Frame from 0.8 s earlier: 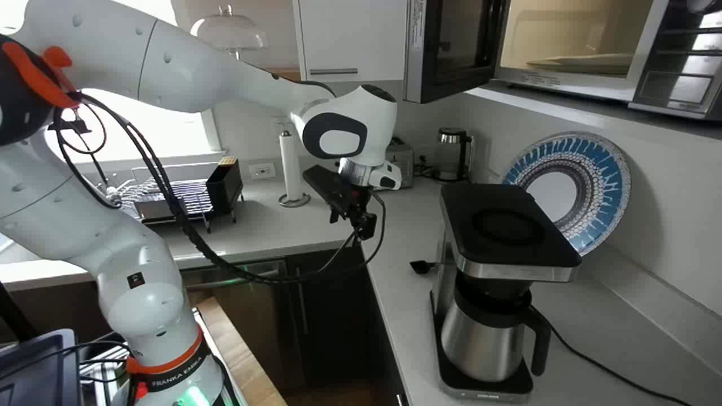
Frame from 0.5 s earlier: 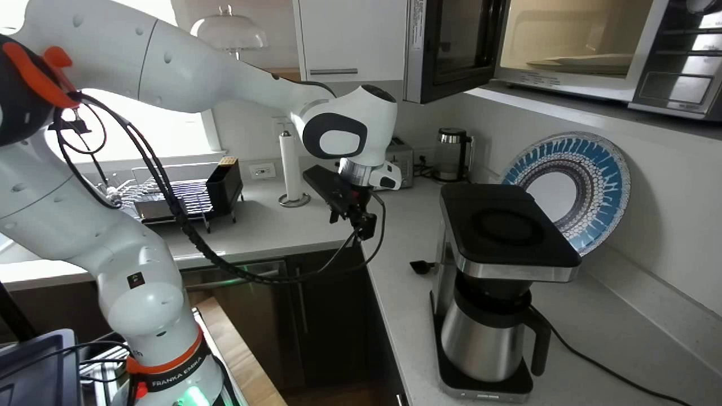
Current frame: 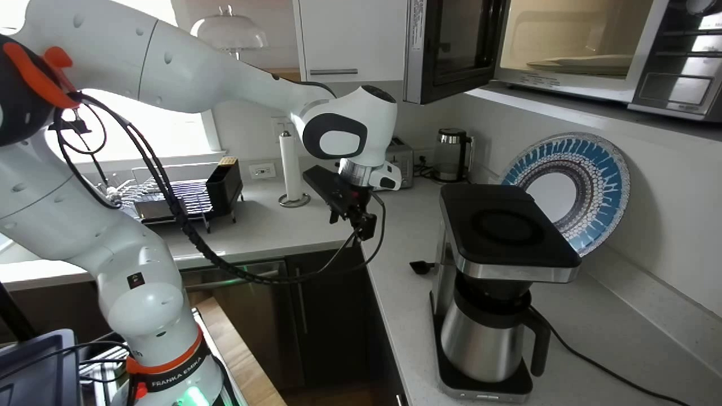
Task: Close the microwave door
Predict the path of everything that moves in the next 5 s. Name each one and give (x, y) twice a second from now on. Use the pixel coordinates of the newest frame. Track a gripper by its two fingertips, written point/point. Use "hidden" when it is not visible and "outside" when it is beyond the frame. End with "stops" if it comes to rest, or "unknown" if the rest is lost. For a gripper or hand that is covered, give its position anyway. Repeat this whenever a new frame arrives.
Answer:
microwave door: (455, 38) (455, 38) (455, 38) (455, 38) (455, 38) (455, 38) (468, 39) (488, 40) (508, 41) (521, 42) (527, 42)
gripper: (356, 247)/(335, 225) (370, 237)/(347, 218) (372, 193)/(351, 182) (362, 148)/(350, 144) (369, 114)/(367, 112) (393, 66)/(393, 65) (430, 39)/(430, 39) (464, 48)/(464, 48) (496, 55)/(496, 55) (519, 59)/(519, 59) (529, 46)/(529, 47)

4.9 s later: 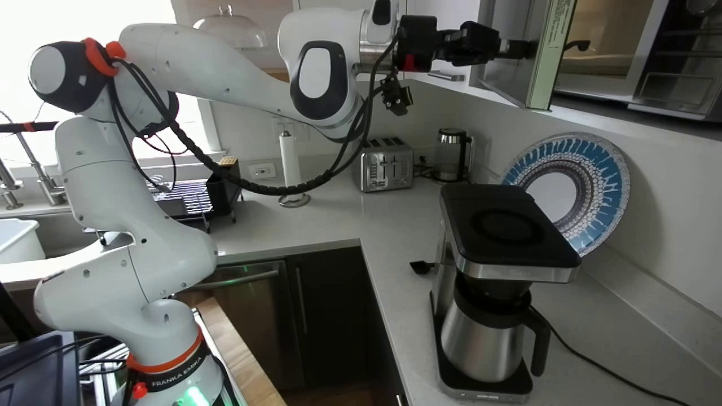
microwave door: (525, 42) (540, 41) (555, 40) (565, 39) stops
gripper: (525, 50)/(525, 51) (562, 36)/(561, 36) (595, 40)/(594, 40) (627, 30)/(627, 30) (638, 34)/(637, 35) (630, 44)/(630, 44) (543, 104)/(542, 104) (427, 118)/(427, 118) (346, 140)/(336, 138) (349, 146)/(323, 134) (354, 144)/(327, 132)

